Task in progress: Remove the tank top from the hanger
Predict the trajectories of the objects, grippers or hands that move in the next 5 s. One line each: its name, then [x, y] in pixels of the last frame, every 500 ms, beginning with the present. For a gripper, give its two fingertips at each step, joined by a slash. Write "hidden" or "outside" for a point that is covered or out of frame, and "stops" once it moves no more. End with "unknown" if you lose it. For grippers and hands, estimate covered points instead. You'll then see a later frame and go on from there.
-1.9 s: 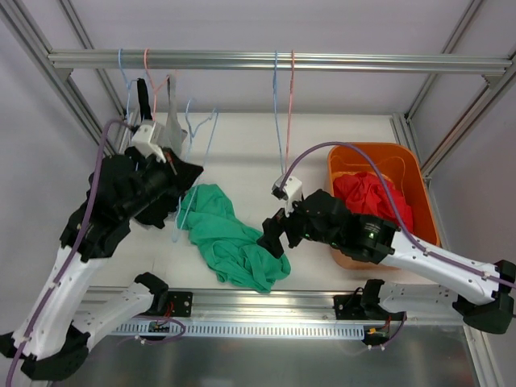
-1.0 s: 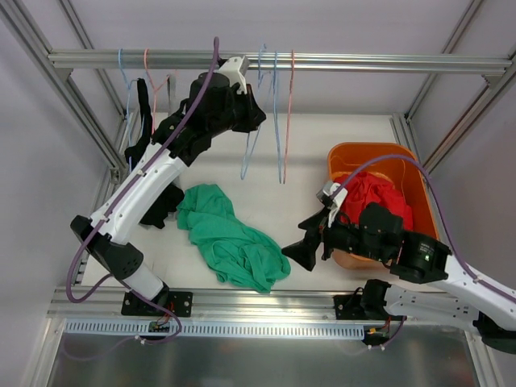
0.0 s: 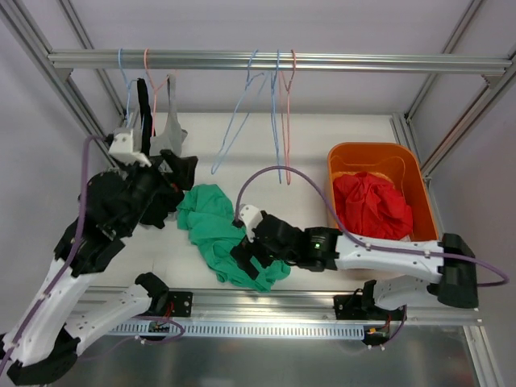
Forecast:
green tank top: [231, 240] [231, 240] [236, 252] [253, 244] [309, 211] [378, 165] [371, 193] [363, 206] stops
blue wire hanger: [239, 114] [253, 116] [259, 117] [251, 117] stops
robot's left gripper: [165, 155]/[198, 156] [142, 192]/[174, 195] [127, 199]/[161, 197] [121, 202]/[155, 198] [120, 202]/[153, 198] [119, 202]/[152, 198] [120, 202]/[153, 198] [134, 191]/[167, 192] [136, 127]/[177, 127] [139, 107]/[169, 108] [159, 111]/[167, 111]
robot's right gripper: [239, 264]/[257, 239] [209, 243]/[227, 222] [218, 241]/[219, 240] [243, 232]/[245, 230] [308, 201]/[311, 199] [409, 116]/[415, 115] [365, 176]/[369, 175] [351, 199]/[357, 200] [370, 167]/[402, 173] [349, 191]/[373, 185] [338, 198]/[356, 188]

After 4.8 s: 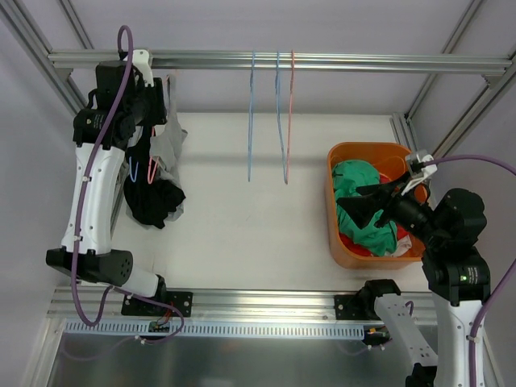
grey tank top: [167, 157] [170, 156] [175, 160] [185, 182] [193, 209] [193, 226] [200, 220] [208, 222] [209, 247] [225, 256] [231, 260]
black tank top: [149, 176] [149, 176] [149, 175] [151, 171] [152, 165] [152, 165] [152, 165] [155, 171] [160, 180] stops
pink wire hanger: [157, 117] [162, 117] [169, 122] [182, 164] [187, 211] [185, 242] [182, 246] [183, 228] [185, 149] [167, 140] [191, 150]
robot's left gripper: [153, 111]/[166, 111] [166, 109]/[167, 109] [170, 100]/[171, 100] [184, 154]/[184, 155] [187, 227]/[187, 228] [190, 247]/[190, 247] [188, 247]/[189, 247] [174, 263]/[174, 263] [189, 170]/[190, 171] [160, 162]/[160, 163] [197, 165]/[197, 165]
robot's right gripper: [339, 197]/[358, 188] [338, 199]/[355, 188] [337, 200]/[353, 188] [326, 203]/[336, 186] [266, 232]/[272, 211] [224, 204]/[230, 197] [246, 177]/[246, 177] [250, 160]/[250, 160] [251, 218]/[251, 218] [240, 248]/[250, 231] [271, 237]/[291, 210]

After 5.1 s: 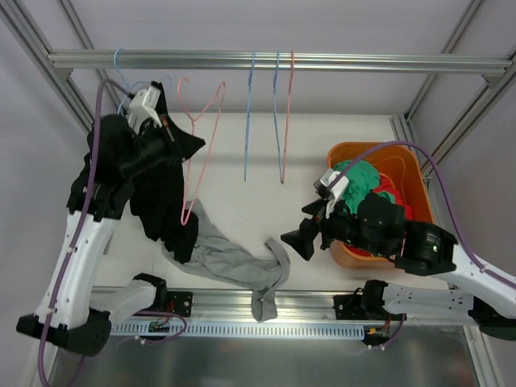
grey tank top: [231, 260] [231, 260] [231, 260] [231, 260] [231, 260] [233, 259] [247, 249] [272, 229] [318, 202] [366, 184] [368, 198]
black tank top: [161, 182] [161, 182] [161, 182] [161, 182] [161, 182] [161, 182] [171, 181] [180, 183] [183, 186] stops
pink wire hanger: [198, 145] [220, 117] [228, 114] [235, 115] stops
robot's left gripper: [204, 141]/[205, 141] [228, 103]/[228, 103] [236, 106]/[237, 106] [208, 119]/[238, 118] [135, 180]/[168, 176] [125, 210]/[158, 204] [123, 212]/[156, 205] [115, 214]/[148, 205] stops
robot's right gripper: [282, 235]/[303, 209] [294, 238]/[316, 214] [286, 243]/[307, 219] [260, 259]/[277, 234] [235, 274]/[249, 249] [226, 270]/[235, 254] [241, 242]/[242, 241] [273, 215]/[274, 214] [343, 145]/[343, 145] [393, 137]/[393, 137] [375, 180]/[375, 180]

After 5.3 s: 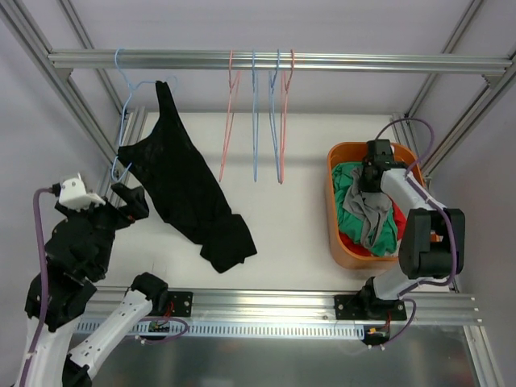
black tank top: [185, 187] [185, 187] [185, 187] [185, 187] [185, 185] [185, 189] [191, 210] [206, 232] stops
blue wire hanger: [138, 115] [138, 115] [138, 115] [139, 115] [137, 112] [139, 120] [154, 166] [185, 223] [182, 226] [173, 219] [156, 185]
robot's left gripper: [106, 196]/[141, 186] [106, 140]/[147, 131] [113, 118]/[146, 114] [131, 116]/[135, 115] [133, 114]/[134, 114] [129, 107]/[130, 107] [150, 167]/[150, 167] [182, 222]/[182, 222] [181, 225]/[181, 225] [172, 230]/[173, 230] [149, 238]/[150, 238]
robot's right gripper: [367, 193]/[369, 194] [382, 159]/[414, 168] [346, 179]/[373, 178] [328, 189]/[352, 183] [317, 194]/[340, 186] [315, 196]/[337, 186] [290, 216]/[305, 195] [217, 206]/[235, 186] [219, 184]/[219, 184] [222, 148]/[222, 148] [217, 150]/[217, 150]

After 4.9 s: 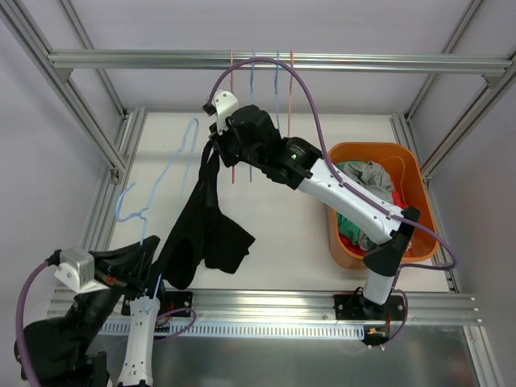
black tank top: [203, 231] [202, 237] [212, 251] [215, 252] [216, 252] [216, 252] [216, 252] [216, 252] [216, 252] [220, 255] [238, 256]
blue wire hanger: [160, 205] [144, 128] [139, 91] [159, 153] [174, 152] [194, 112] [205, 110] stops
robot's left gripper: [157, 235]/[158, 235] [147, 161]/[147, 161] [144, 124]/[144, 124] [158, 173]/[159, 173] [177, 146]/[178, 146] [197, 101]/[198, 101] [207, 112]/[207, 112] [186, 121]/[215, 121] [97, 187]/[132, 176] [114, 207]/[147, 197] [116, 208]/[149, 199]
robot's right gripper: [216, 145]/[216, 145] [224, 173]/[224, 173] [224, 220]/[224, 220] [224, 235]/[241, 208] [282, 225]/[304, 196] [285, 231]/[306, 203] [263, 246]/[281, 217] [234, 264]/[249, 234] [203, 266]/[215, 237] [207, 266]/[218, 241] [232, 263]/[233, 261]

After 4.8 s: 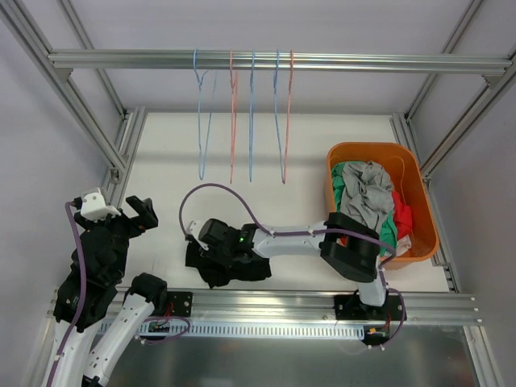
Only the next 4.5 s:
black tank top: [226, 260] [264, 249] [322, 220] [365, 190] [387, 184] stops
robot's left gripper: [116, 208]/[149, 198] [116, 208]/[149, 199] [117, 208]/[150, 199] [118, 208]/[151, 200] [122, 207]/[155, 199] [125, 206]/[158, 199] [125, 186]/[159, 178] [111, 202]/[147, 197] [124, 211]/[157, 206] [127, 211]/[160, 205]
robot's right gripper: [220, 259]/[221, 258] [249, 247]/[251, 245] [322, 209]/[325, 207] [375, 179]/[378, 179] [395, 179]/[397, 180] [381, 168]/[407, 176] [377, 167]/[413, 170] [399, 236]/[440, 236] [389, 236]/[427, 236] [385, 236]/[422, 235]

